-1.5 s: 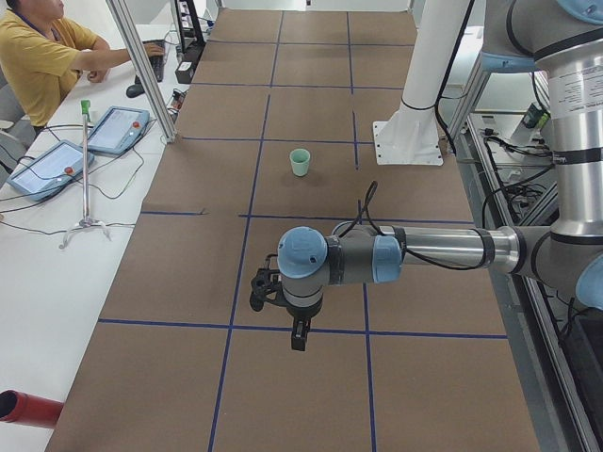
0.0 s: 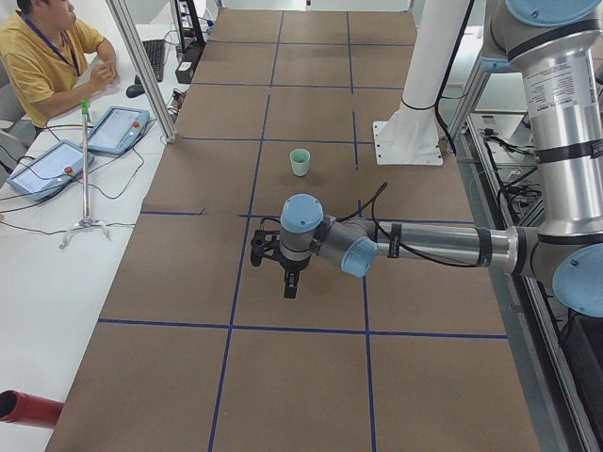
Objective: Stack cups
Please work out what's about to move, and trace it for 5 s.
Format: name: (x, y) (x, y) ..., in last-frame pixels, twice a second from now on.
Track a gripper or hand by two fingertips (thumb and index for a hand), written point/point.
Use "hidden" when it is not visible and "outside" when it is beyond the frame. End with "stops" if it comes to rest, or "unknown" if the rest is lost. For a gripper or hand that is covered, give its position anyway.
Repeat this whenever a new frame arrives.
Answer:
light green cup: hidden hidden (294, 260) (293, 258) (290, 247) (283, 196) (278, 150) (288, 149) (297, 147) (299, 154) (300, 158)
robot gripper: (289, 298)/(291, 287) (296, 286)/(295, 274) (300, 278)/(297, 266) (297, 274)/(296, 266) (295, 259)/(295, 252) (288, 204)/(290, 198) (283, 154)/(286, 149) (292, 152)/(296, 147) (302, 149)/(305, 145) (306, 152)/(310, 146) (298, 177)/(302, 168)
human hand on the right: (102, 65)/(111, 68) (133, 53)/(143, 57) (140, 48)/(150, 52) (107, 58)/(116, 61) (108, 72)/(118, 75) (107, 72)/(116, 74) stops

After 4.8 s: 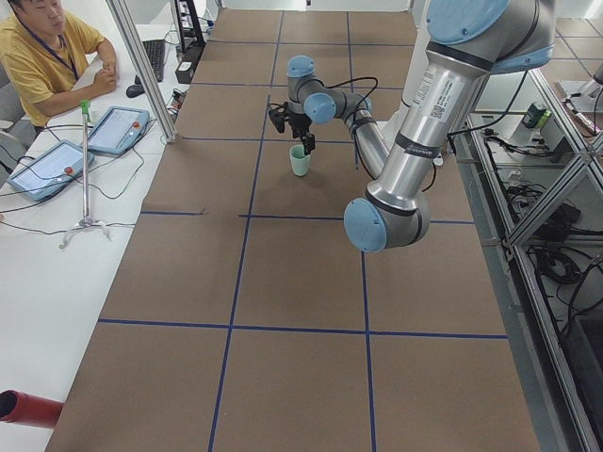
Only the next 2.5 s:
robot gripper: (307, 154)/(312, 147) (286, 203)/(290, 194) (266, 251)/(270, 240) (271, 278)/(275, 267) (276, 305)/(279, 294) (281, 333)/(284, 321)

